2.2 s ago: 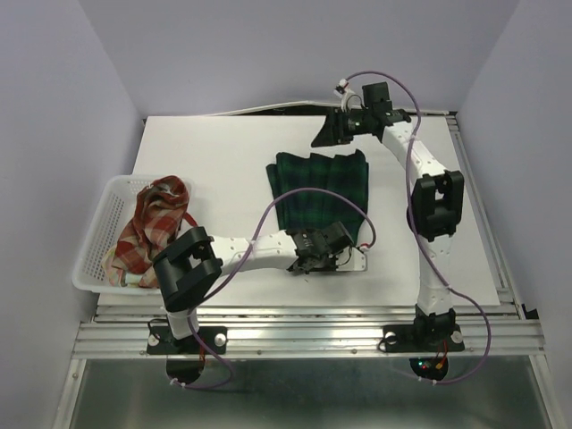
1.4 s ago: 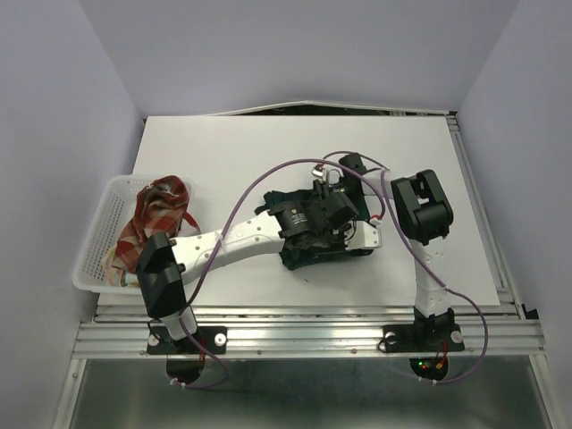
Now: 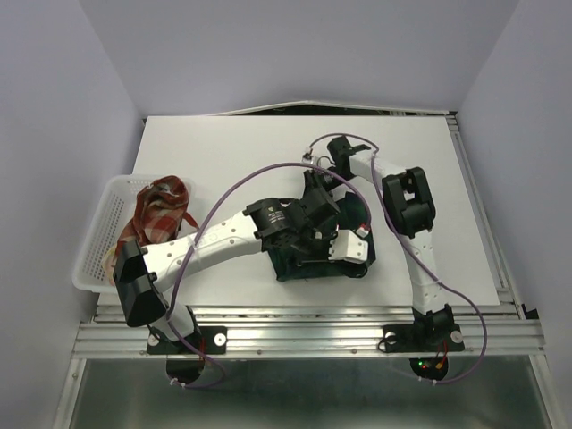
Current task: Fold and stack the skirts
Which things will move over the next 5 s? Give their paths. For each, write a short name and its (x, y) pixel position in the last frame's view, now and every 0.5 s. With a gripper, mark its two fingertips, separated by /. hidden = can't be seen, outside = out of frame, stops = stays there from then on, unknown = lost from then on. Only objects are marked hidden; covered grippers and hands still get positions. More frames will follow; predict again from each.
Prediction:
dark green plaid skirt: (320, 238) (319, 237) (318, 236) (317, 237) (317, 237) (317, 232) (318, 226) (317, 226) (316, 223) (317, 221) (312, 212)
robot's left gripper: (322, 257)/(322, 259) (318, 220)/(318, 222) (321, 212)/(321, 214) (312, 215)/(313, 217) (309, 213)/(309, 214) (313, 210)/(313, 215) (314, 199)/(316, 209) (312, 200)/(315, 208) (279, 178)/(296, 190) (300, 192)/(325, 205) (318, 224)/(344, 231)
robot's right gripper: (300, 212)/(305, 212) (303, 225)/(307, 226) (303, 227)/(306, 228) (304, 225)/(307, 226) (304, 209)/(310, 210) (348, 151)/(359, 156) (353, 181)/(359, 177) (328, 232)/(333, 231) (330, 231)/(335, 235) (326, 195)/(332, 203) (375, 165)/(386, 176)

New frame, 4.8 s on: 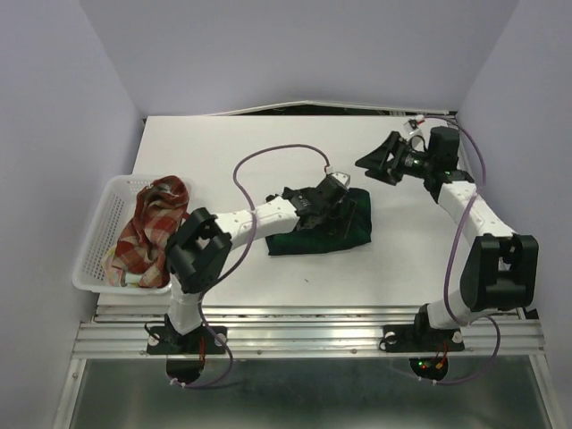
dark green plaid skirt: (319, 223) (302, 197) (248, 158) (236, 150) (229, 147) stops
red plaid skirt: (153, 231) (153, 231) (153, 231) (153, 231) (153, 231) (153, 231) (153, 231) (153, 231) (153, 231) (155, 226) (216, 224)
robot's left gripper: (316, 222)/(343, 230) (300, 201)/(323, 210) (237, 154)/(256, 166) (225, 147)/(243, 159) (224, 155)/(242, 159) (217, 145)/(241, 152) (152, 54)/(189, 68) (121, 190)/(148, 202) (131, 202)/(149, 210) (143, 190)/(143, 190) (124, 135)/(125, 135)
robot's right gripper: (354, 163)/(363, 173) (376, 171)/(388, 183) (376, 171)/(390, 183) (375, 173)/(390, 185) (376, 173)/(390, 184) (376, 172)/(390, 183) (380, 164)/(395, 171) (378, 183)/(394, 188) (376, 194)/(393, 200) stops

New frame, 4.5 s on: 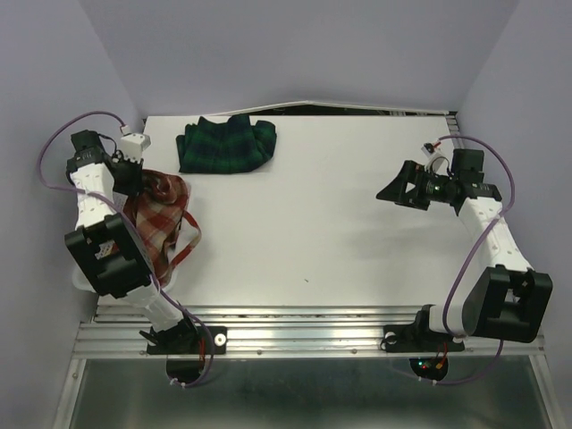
red plaid skirt: (155, 226) (215, 224) (276, 223) (337, 221) (345, 208) (345, 207) (345, 206) (344, 200) (337, 198) (330, 197) (326, 203)
robot's left gripper: (143, 189)/(143, 189) (121, 125)/(122, 126) (234, 94)/(235, 94) (324, 198)/(325, 199) (342, 187)/(346, 192) (303, 186)/(314, 202) (303, 224)/(316, 238) (306, 223)/(306, 223) (265, 140)/(265, 140) (263, 167)/(263, 167) (283, 224)/(283, 224)
robot's right gripper: (377, 195)/(394, 200) (377, 194)/(394, 199) (379, 187)/(396, 192) (389, 185)/(411, 188) (398, 200)/(414, 202) (374, 198)/(391, 198) (358, 191)/(374, 191) (370, 178)/(370, 178) (395, 149)/(395, 149) (395, 166)/(395, 166) (378, 231)/(397, 223)

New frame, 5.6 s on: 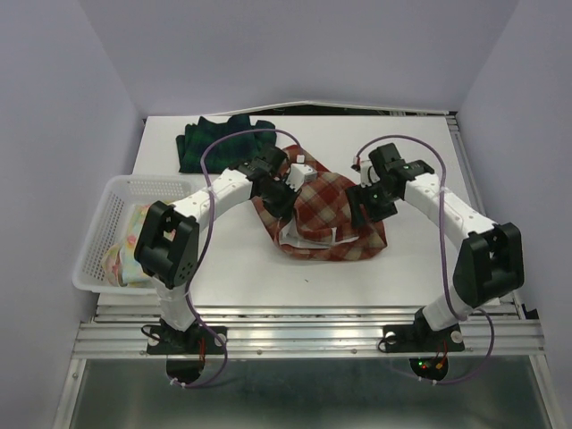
red plaid skirt: (323, 212) (323, 207) (331, 192) (336, 168) (338, 165) (339, 179) (339, 193) (340, 199) (340, 201) (340, 204) (341, 207)
robot's left gripper: (290, 220)/(290, 220) (281, 205)/(281, 205) (270, 190)/(270, 190) (284, 119)/(284, 119) (297, 72)/(297, 72) (292, 119)/(292, 119) (273, 209)/(278, 218) (268, 207)/(278, 228) (285, 213)/(291, 220) (264, 200)/(269, 203) (274, 190)/(282, 197)
robot's right gripper: (354, 226)/(374, 220) (379, 239)/(393, 231) (401, 182)/(401, 182) (426, 118)/(426, 118) (439, 57)/(439, 57) (432, 107)/(432, 107) (397, 228)/(412, 214) (388, 214)/(406, 194) (382, 203)/(394, 197) (382, 246)/(391, 237) (381, 184)/(391, 178)

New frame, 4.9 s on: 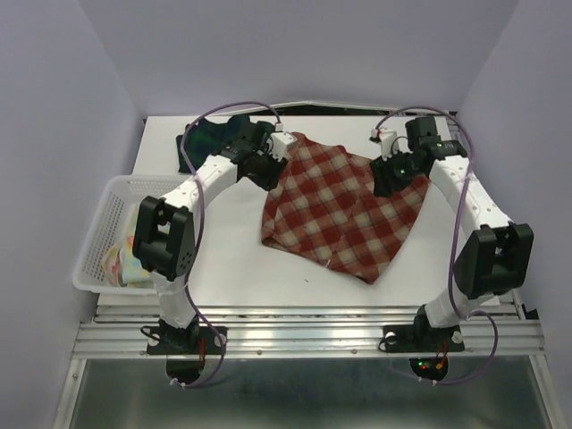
red plaid skirt: (341, 206) (341, 207) (337, 212) (333, 216) (331, 219) (331, 219) (331, 219) (332, 218) (332, 219) (330, 219) (322, 223)
robot's left gripper: (270, 180)/(278, 187) (271, 227)/(278, 233) (251, 190)/(259, 196) (277, 199)/(285, 207) (273, 210)/(281, 217) (274, 213)/(282, 220) (274, 214)/(282, 221) (274, 214)/(282, 221) (273, 213)/(283, 221) (276, 169)/(286, 176) (253, 185)/(264, 191)
robot's right gripper: (375, 195)/(385, 187) (390, 205)/(397, 201) (371, 250)/(376, 245) (377, 174)/(386, 172) (379, 197)/(387, 194) (381, 202)/(387, 200) (382, 203)/(382, 203) (395, 196)/(395, 196) (396, 212)/(398, 211) (386, 189)/(395, 186) (368, 220)/(376, 216)

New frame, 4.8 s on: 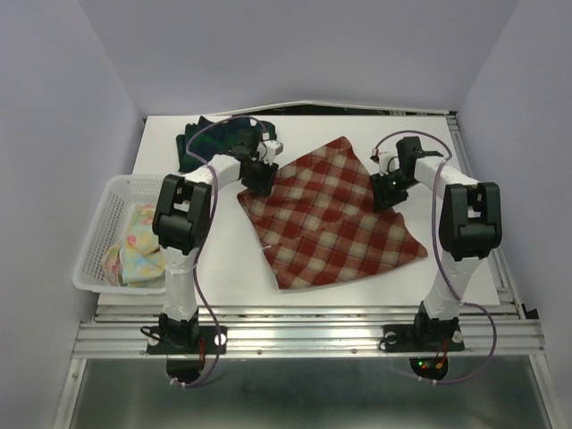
red plaid skirt: (330, 219) (309, 228) (307, 230) (308, 224) (315, 222) (315, 222) (318, 220) stops
robot's left gripper: (260, 189)/(270, 194) (267, 174)/(279, 182) (259, 192)/(268, 205) (250, 249)/(251, 260) (268, 192)/(274, 203) (261, 160)/(268, 164) (256, 183)/(263, 185) (255, 182)/(262, 184) (244, 175)/(252, 177) (232, 157)/(248, 169) (273, 250)/(277, 272)
robot's right gripper: (374, 211)/(383, 208) (354, 236)/(360, 232) (343, 191)/(350, 188) (353, 185)/(358, 183) (357, 171)/(363, 168) (306, 225)/(309, 221) (327, 249)/(328, 246) (307, 236)/(309, 232) (297, 278)/(299, 275) (313, 230)/(322, 208) (397, 273)/(399, 248)

